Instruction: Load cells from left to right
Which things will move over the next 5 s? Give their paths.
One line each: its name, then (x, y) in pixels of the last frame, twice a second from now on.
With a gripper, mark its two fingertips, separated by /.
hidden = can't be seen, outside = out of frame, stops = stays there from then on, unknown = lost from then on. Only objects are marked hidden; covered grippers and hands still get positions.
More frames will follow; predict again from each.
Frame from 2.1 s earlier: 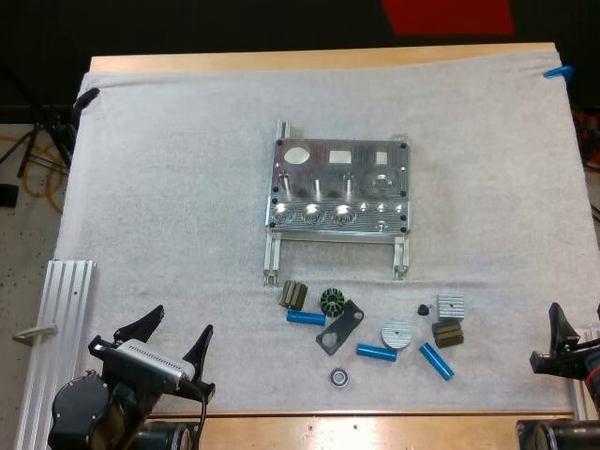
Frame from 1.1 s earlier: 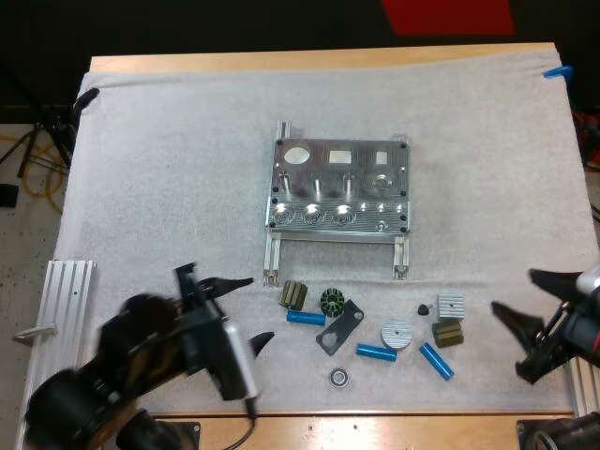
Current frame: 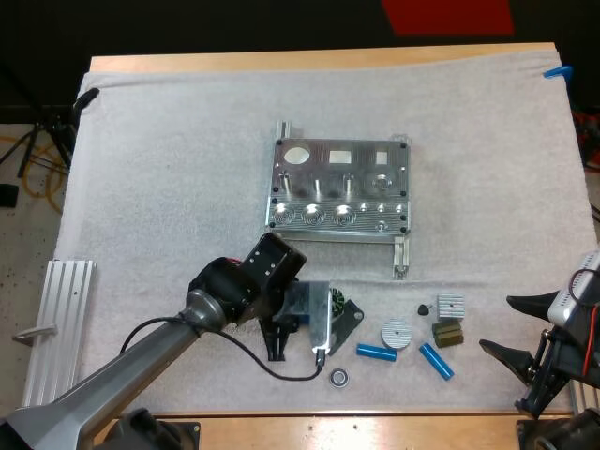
blue battery cell: (306, 318) (306, 318) (306, 318) (306, 318) hidden (290, 284) (292, 288) (292, 288) (292, 288) hidden hidden
robot's left gripper: (308, 291)/(312, 314) (305, 301)/(307, 328) (306, 303)/(308, 329) (302, 302)/(303, 315) (295, 276)/(298, 290) (275, 271)/(281, 287) (279, 276)/(285, 292) (279, 276)/(285, 292) (279, 277)/(285, 292) (265, 265)/(284, 297) (216, 277)/(253, 308)
robot's right gripper: (483, 343)/(503, 296) (483, 343)/(503, 296) (483, 343)/(503, 296) (485, 338)/(509, 295) (481, 325)/(513, 293) (424, 288)/(447, 257) (369, 267)/(384, 238) (310, 287)/(323, 257) (300, 283)/(306, 270) (300, 281)/(305, 269) (348, 234)/(354, 220)

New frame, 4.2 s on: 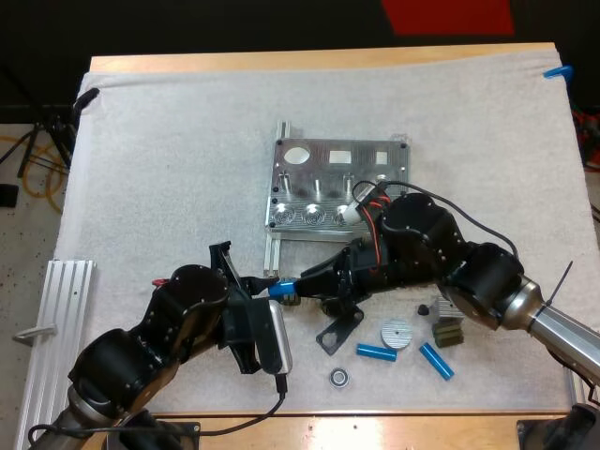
blue battery cell: (292, 288) hidden hidden hidden hidden hidden hidden hidden hidden (365, 201) (365, 201)
robot's left gripper: (279, 277)/(285, 292) (240, 261)/(272, 300) (212, 281)/(250, 310) (212, 272)/(251, 301) (212, 272)/(251, 301) (212, 272)/(251, 301) (212, 272)/(251, 301) (212, 272)/(251, 301) (212, 272)/(251, 301) (212, 272)/(251, 301) (251, 273)/(282, 312)
robot's right gripper: (300, 283)/(305, 272) (318, 255)/(324, 242) (348, 212)/(353, 198) (367, 183)/(373, 171) (364, 196)/(370, 185) (362, 199)/(369, 188) (357, 194)/(364, 184) (361, 196)/(369, 186) (359, 212)/(378, 188) (356, 185)/(380, 156) (394, 206)/(423, 172)

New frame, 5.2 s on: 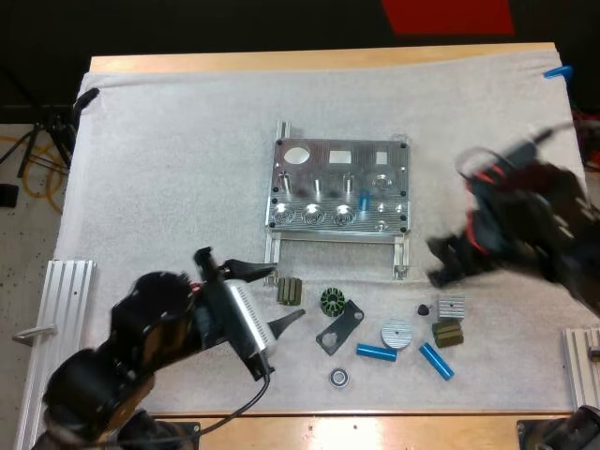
blue battery cell: (376, 352) (376, 352) (376, 352) (376, 352) (377, 345) (367, 326) (357, 312) (359, 303) (352, 299) (349, 294) (349, 291)
round silver heat sink: (397, 334) (397, 334) (397, 334) hidden (397, 321) (397, 321) (397, 321) hidden hidden hidden hidden
robot's left gripper: (279, 269)/(305, 310) (342, 286)/(354, 328) (379, 342)/(382, 381) (380, 336)/(385, 363) (378, 340)/(380, 354) (368, 315)/(371, 331) (349, 305)/(353, 322) (348, 294)/(354, 310) (342, 290)/(348, 307) stops
robot's right gripper: (432, 246)/(463, 211) (498, 374)/(521, 328) (510, 389)/(528, 339) (510, 389)/(528, 339) (509, 389)/(529, 339) (488, 346)/(517, 305) (390, 311)/(406, 277) (360, 316)/(372, 286) (359, 307)/(374, 275) (358, 295)/(365, 280) (358, 294)/(365, 280)

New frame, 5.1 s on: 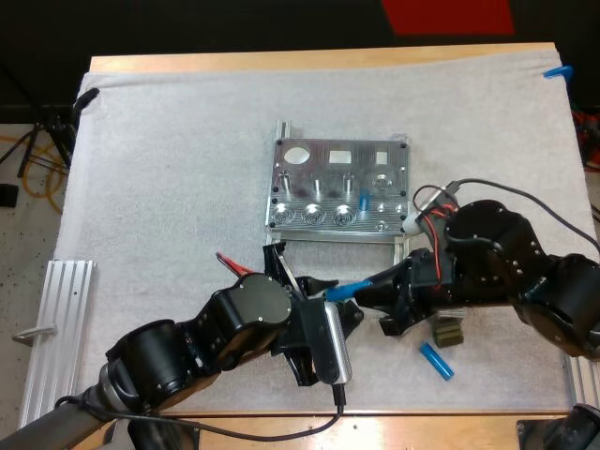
blue battery cell: (350, 291) hidden hidden hidden hidden hidden hidden hidden hidden hidden (382, 201)
robot's left gripper: (340, 285)/(349, 307) (256, 268)/(294, 315) (192, 272)/(241, 299) (189, 261)/(237, 280) (202, 264)/(247, 288) stops
robot's right gripper: (358, 292)/(364, 279) (355, 263)/(363, 250) (362, 204)/(370, 192) (382, 195)/(391, 185) (378, 204)/(387, 194) (382, 200)/(390, 190) (380, 203)/(389, 193) (379, 201)/(388, 191) (384, 201)/(392, 191) (379, 201)/(402, 174) (364, 200)/(386, 174)

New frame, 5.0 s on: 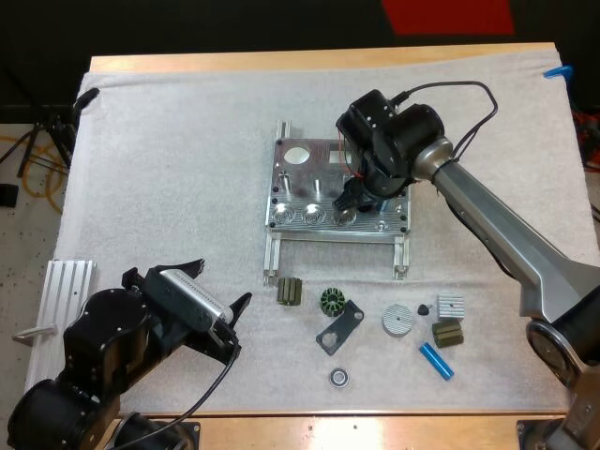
robot's left gripper: (206, 265)/(250, 291) (206, 265)/(250, 291) (208, 266)/(251, 293) (243, 285)/(274, 327) (278, 264)/(302, 310) (386, 300)/(395, 351) (446, 340)/(442, 377) (441, 345)/(436, 372) (445, 347)/(441, 373) (442, 365)/(439, 379) (388, 283)/(390, 298)
robot's right gripper: (364, 200)/(386, 174) (361, 208)/(383, 183) (351, 209)/(374, 183) (382, 186)/(410, 155) (453, 255)/(486, 222) (535, 354)/(572, 318) (542, 376)/(577, 339) (534, 377)/(568, 343) (534, 377)/(568, 343) (534, 377)/(568, 343) (518, 349)/(554, 317)

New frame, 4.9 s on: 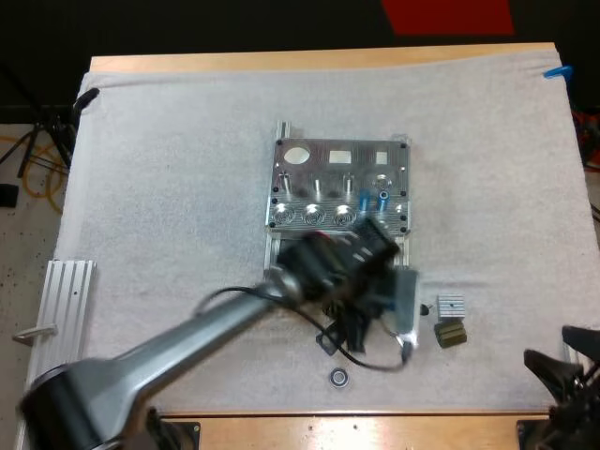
blue battery cell: hidden (373, 292) (373, 293) (373, 292) (372, 288) (372, 274) (376, 247) hidden hidden hidden hidden
robot's left gripper: (398, 302)/(399, 317) (367, 282)/(369, 299) (361, 283)/(364, 301) (361, 282)/(364, 300) (362, 281)/(364, 298) (353, 262)/(360, 292) (282, 231)/(308, 273) (196, 250)/(232, 278) (203, 240)/(239, 270) stops
robot's right gripper: (526, 360)/(561, 327) (437, 294)/(466, 263) (376, 301)/(387, 269) (374, 315)/(383, 286) (375, 294)/(379, 283) (372, 285)/(377, 274) (386, 242)/(395, 231) (386, 203)/(397, 192) (394, 180)/(403, 168) (399, 192)/(407, 180) (401, 204)/(408, 192)

